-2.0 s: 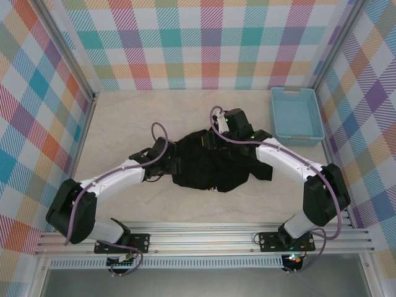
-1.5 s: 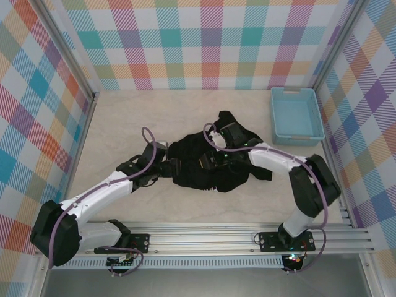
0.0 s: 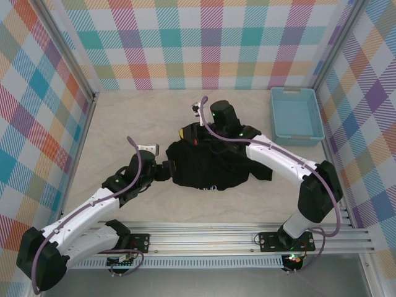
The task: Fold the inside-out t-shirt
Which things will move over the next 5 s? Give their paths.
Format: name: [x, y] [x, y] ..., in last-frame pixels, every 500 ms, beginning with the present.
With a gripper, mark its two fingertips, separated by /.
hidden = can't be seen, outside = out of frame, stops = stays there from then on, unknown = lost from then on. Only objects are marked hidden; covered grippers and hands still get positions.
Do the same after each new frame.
robot's left gripper: [156, 164]/[171, 164] [172, 163]/[187, 165] [205, 157]/[214, 163] [197, 152]/[197, 152] [171, 146]/[171, 146] [207, 178]/[209, 179] [198, 176]/[208, 182] [168, 188]/[177, 186] [173, 192]/[179, 191] [169, 186]/[169, 186] [167, 190]/[175, 190]
robot's right gripper: [181, 132]/[181, 132] [197, 138]/[206, 138] [235, 144]/[244, 146] [235, 147]/[244, 148] [225, 149]/[235, 149] [228, 151]/[239, 152] [230, 152]/[242, 152] [209, 175]/[219, 172] [212, 173]/[224, 169] stops

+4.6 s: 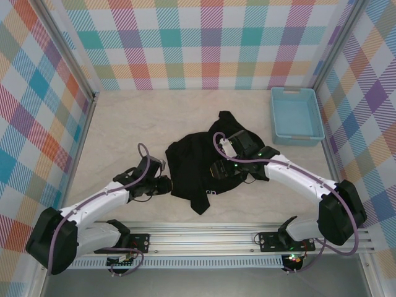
black floral t-shirt: [215, 160] [215, 160] [215, 160] [215, 160] [213, 158] [209, 155] [205, 156] [204, 152] [200, 151] [198, 155] [199, 156]
robot's left gripper: [167, 186]/[170, 186] [170, 189]/[176, 189] [168, 186]/[177, 185] [182, 192]/[190, 194] [187, 190]/[187, 190] [154, 154]/[154, 154] [154, 153]/[154, 153] [146, 147]/[147, 147] [137, 125]/[137, 125] [139, 137]/[139, 137] [140, 138]/[140, 138]
robot's right gripper: [213, 171]/[225, 167] [210, 172]/[220, 168] [193, 189]/[199, 181] [209, 169]/[218, 164] [213, 169]/[222, 164] [251, 153]/[265, 156] [234, 170]/[245, 174] [259, 145]/[259, 145] [256, 131]/[256, 131] [227, 145]/[234, 146] [232, 176]/[244, 177]

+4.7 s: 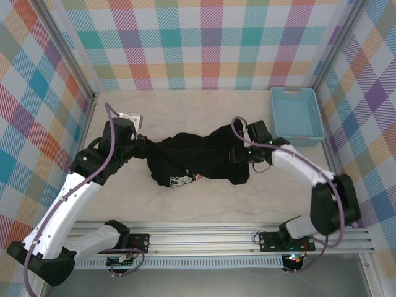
black floral t-shirt: [199, 156] [199, 156] [199, 155] [198, 155] [197, 156] [197, 156] [197, 156] [197, 156] [197, 156] [197, 156] [192, 144]
robot's left gripper: [139, 138]/[139, 138] [140, 138]/[141, 138] [140, 138]/[140, 138] [128, 136]/[128, 136] [129, 137]/[129, 137] [131, 138]/[131, 138] stops
robot's right gripper: [232, 157]/[245, 156] [232, 173]/[240, 173] [249, 160]/[249, 160] [260, 152]/[260, 152] [242, 159]/[245, 161] [242, 168]/[247, 171] [243, 170]/[249, 173] [231, 167]/[241, 162] [238, 174]/[245, 166] [242, 177]/[247, 168] [246, 170]/[246, 170]

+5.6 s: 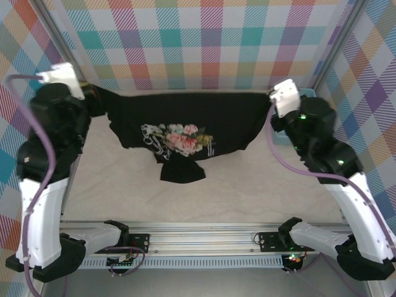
black floral t-shirt: [184, 127] [188, 118] [187, 105] [167, 75] [184, 131] [186, 125] [188, 130] [190, 113] [182, 79] [160, 107] [191, 139]
robot's left gripper: [84, 86]/[85, 85] [67, 60]/[67, 60] [100, 17]/[100, 17] [103, 35]/[103, 36] [163, 166]/[163, 166] [160, 162]/[160, 162] [124, 134]/[124, 134] [132, 133]/[132, 133] [80, 28]/[80, 28] outside [108, 28]/[108, 28]
robot's right gripper: [278, 96]/[279, 96] [294, 71]/[294, 71] [277, 10]/[277, 10] [283, 41]/[283, 41] [259, 136]/[259, 136] [266, 140]/[266, 140] [279, 121]/[279, 121] [273, 116]/[273, 116] [288, 15]/[288, 15] [330, 52]/[330, 52] [281, 39]/[281, 39]

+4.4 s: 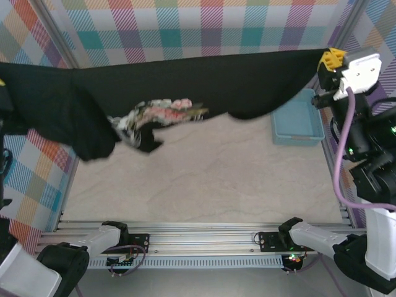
black floral t-shirt: [152, 99] [193, 139] [183, 139] [180, 141] [179, 141] [179, 141] [182, 139] stops
robot's left gripper: outside [84, 21]/[84, 21] [133, 61]/[149, 61] [137, 114]/[153, 106] [148, 164]/[163, 155] [148, 173]/[163, 165] [149, 167]/[163, 159] stops
robot's right gripper: [326, 49]/[327, 49] [293, 36]/[293, 36] [249, 66]/[259, 61] [235, 109]/[252, 105] [254, 170]/[266, 174] [255, 163]/[261, 165] [274, 160]/[274, 160] [287, 152]/[290, 152] [268, 159]/[279, 159] [261, 169]/[266, 170] [273, 156]/[275, 156]

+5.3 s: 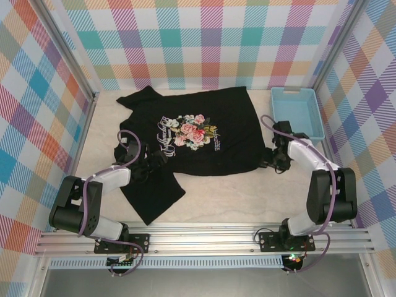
black floral t-shirt: [184, 140] [184, 141] [184, 141] [184, 141] [185, 142] [185, 142] [185, 143] [186, 143] [187, 142] [191, 141] [194, 140]
robot's left gripper: [149, 168]/[163, 159] [149, 170]/[163, 161] [148, 171]/[163, 162] [147, 173]/[162, 164] [159, 180]/[177, 177] [160, 185]/[179, 185] [162, 182]/[181, 183] [162, 198]/[179, 201] [180, 199]/[196, 203] [208, 175]/[223, 181] [201, 200]/[211, 210]
robot's right gripper: [265, 164]/[274, 167] [257, 162]/[263, 167] [264, 156]/[266, 157] [268, 155]/[268, 155] [275, 153]/[275, 153] [267, 152]/[274, 155] [268, 157]/[275, 161] [268, 156]/[268, 156] [283, 148]/[283, 148] [286, 143]/[286, 143] [284, 144]/[284, 144]

